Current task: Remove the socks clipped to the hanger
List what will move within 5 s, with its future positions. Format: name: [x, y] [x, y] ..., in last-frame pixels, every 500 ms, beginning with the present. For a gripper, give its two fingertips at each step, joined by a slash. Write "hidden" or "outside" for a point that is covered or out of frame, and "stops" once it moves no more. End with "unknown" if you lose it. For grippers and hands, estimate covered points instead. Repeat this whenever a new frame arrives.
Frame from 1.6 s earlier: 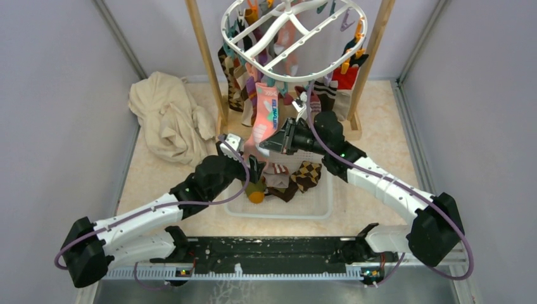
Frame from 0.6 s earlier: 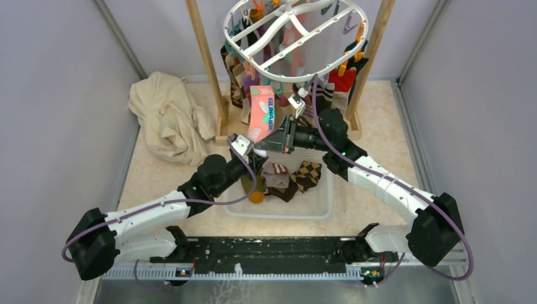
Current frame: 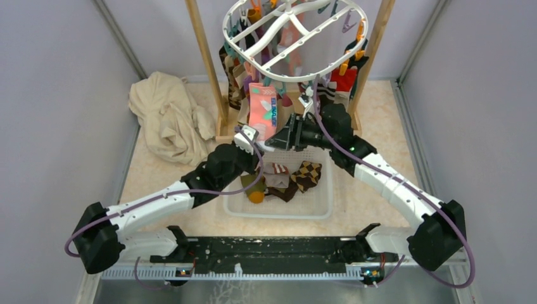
pink patterned sock: [263, 115] [267, 114] [274, 115] [284, 122] [286, 118] [280, 116] [278, 117] [275, 117] stops
purple and maroon striped sock: [249, 91] [257, 91] [267, 93] [279, 101] [281, 101] [276, 100] [272, 100] stops
white round clip hanger: [295, 34] [297, 29] [296, 25] [287, 23] stops
robot's left gripper: [263, 152]/[263, 152] [260, 141]/[260, 141] [270, 146]/[270, 146] [287, 149]/[287, 149] [290, 145]/[290, 145] [283, 134]/[283, 134] [284, 135]/[284, 135] [277, 142]/[277, 142] stops
robot's right gripper: [266, 142]/[273, 141] [277, 119]/[286, 117] [302, 96]/[313, 95] [304, 101]/[314, 98] [305, 105]/[314, 102] [303, 95]/[308, 94] [301, 88]/[306, 87] [303, 81]/[312, 78] [298, 81]/[307, 76] [295, 81]/[305, 75] [291, 81]/[302, 75]

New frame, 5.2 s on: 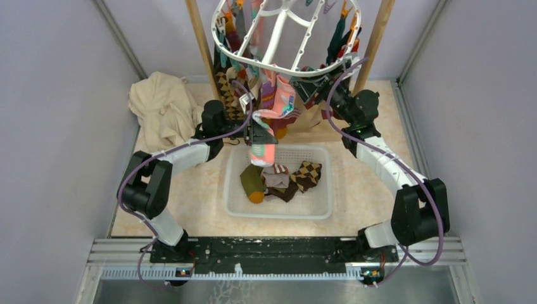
pink patterned sock: [273, 117] [273, 117] [273, 116] [274, 116] [274, 116] [271, 128] [264, 137] [261, 137] [257, 152] [253, 171] [256, 176]
robot's left gripper: [277, 141]/[277, 141] [277, 142]/[277, 142] [277, 142]/[277, 142] [277, 142]/[277, 142] [277, 143]/[277, 143] [277, 143]/[277, 143] [275, 146]/[275, 146] [273, 145]/[273, 145] [267, 162]/[267, 162] [265, 179]/[266, 179] [260, 186]/[268, 183]
robot's right gripper: [290, 80]/[300, 74] [289, 75]/[297, 70] [290, 73]/[294, 70] [290, 72]/[293, 71] [289, 73]/[295, 70] [292, 71]/[293, 71] [290, 73]/[296, 70] [292, 91]/[306, 86] [301, 119]/[316, 113] [302, 124]/[317, 118] [301, 131]/[317, 125]

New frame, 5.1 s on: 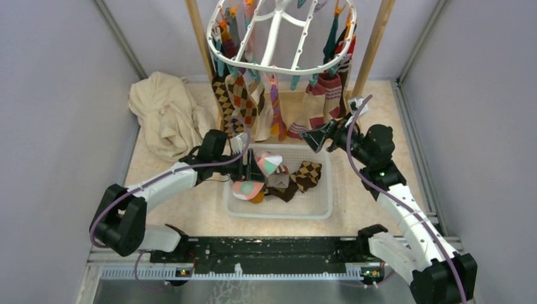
pink patterned sock: [257, 177] [275, 189] stops
robot's left gripper: [258, 182]/[268, 181] [266, 173]/[279, 178] [258, 166]/[272, 171] [252, 158]/[269, 167] [245, 165]/[262, 172] [246, 169]/[262, 175] [253, 167]/[269, 174] [253, 164]/[269, 171] [251, 162]/[268, 168] [247, 163]/[263, 169] [242, 164]/[260, 171]
robot's right gripper: [301, 131]/[316, 125] [297, 142]/[311, 138] [293, 152]/[306, 148] [296, 167]/[310, 162] [300, 167]/[315, 163] [300, 166]/[316, 162] [299, 168]/[318, 164] [297, 155]/[317, 152] [283, 151]/[303, 146] [272, 137]/[293, 132] [265, 123]/[286, 118]

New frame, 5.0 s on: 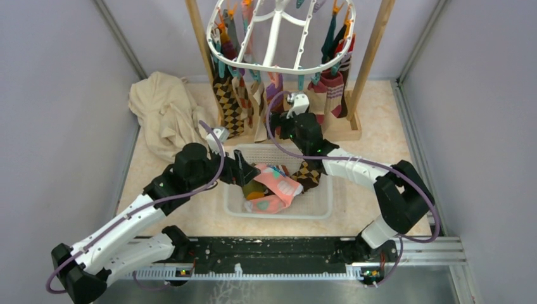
purple and maroon striped sock: [275, 107] [278, 106] [278, 111] [273, 115] [270, 118] [274, 117] [274, 118] [275, 120] [275, 117] [276, 112] [285, 111]
robot's left gripper: [242, 165]/[260, 171] [239, 165]/[257, 171] [240, 166]/[258, 172] [244, 164]/[262, 170] [252, 159]/[268, 167] [260, 155]/[274, 164] [265, 151]/[277, 159] [274, 156]/[274, 156] [273, 148]/[273, 148] [268, 133]/[268, 133] [276, 141]/[276, 141]
robot's right gripper: [265, 122]/[286, 117] [276, 118]/[282, 116] [281, 112]/[282, 112] [281, 118]/[281, 118] [277, 132]/[277, 132] [273, 135]/[273, 135] [273, 139]/[273, 139] [277, 141]/[277, 141] [284, 142]/[293, 140] [298, 136]/[310, 133] [307, 119]/[322, 117]

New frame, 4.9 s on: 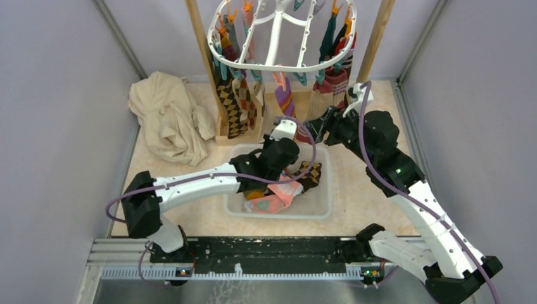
purple and maroon striped sock: [285, 111] [287, 114] [286, 115] [286, 116] [285, 118] [284, 118] [284, 118] [284, 118] [284, 118] [284, 119] [284, 130]
robot's left gripper: [276, 141]/[276, 141] [280, 132]/[280, 132] [273, 134]/[273, 134] [270, 136]/[270, 136] [272, 133]/[272, 133] stops
robot's right gripper: [305, 122]/[319, 119] [319, 96]/[333, 95] [320, 82]/[339, 80] [320, 78]/[335, 75] [286, 95]/[304, 90] [278, 91]/[298, 84] [274, 86]/[293, 80] [272, 82]/[292, 76] [273, 78]/[291, 73] [279, 74]/[284, 72] [280, 74]/[285, 72]

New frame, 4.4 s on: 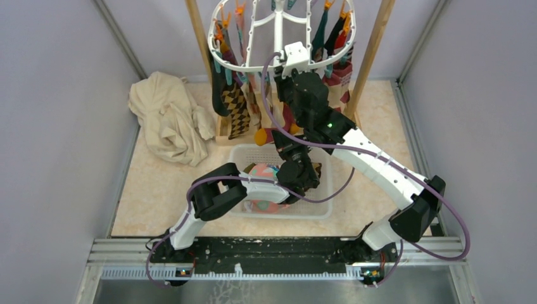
purple and maroon striped sock: [284, 118] [284, 129] [284, 140] [285, 150] [288, 159] [294, 166] [308, 179] [306, 182] [303, 185] [302, 188] [305, 192]
robot's left gripper: [275, 131]/[275, 131] [275, 131]/[275, 131] [271, 129]/[271, 129] [274, 137]/[274, 137] [282, 143]/[282, 143] [287, 152]/[287, 152] [297, 142]/[297, 142] [297, 158]/[297, 158] [295, 167]/[296, 167] [295, 170]/[308, 176] [268, 168]/[288, 172]
robot's right gripper: [278, 74]/[285, 72] [280, 74]/[285, 72] [280, 80]/[296, 75] [297, 82]/[319, 78] [331, 80]/[355, 79] [337, 84]/[362, 84] [339, 91]/[364, 91] [339, 93]/[364, 93] [334, 102]/[358, 102] [331, 108]/[355, 107] [322, 123]/[345, 121]

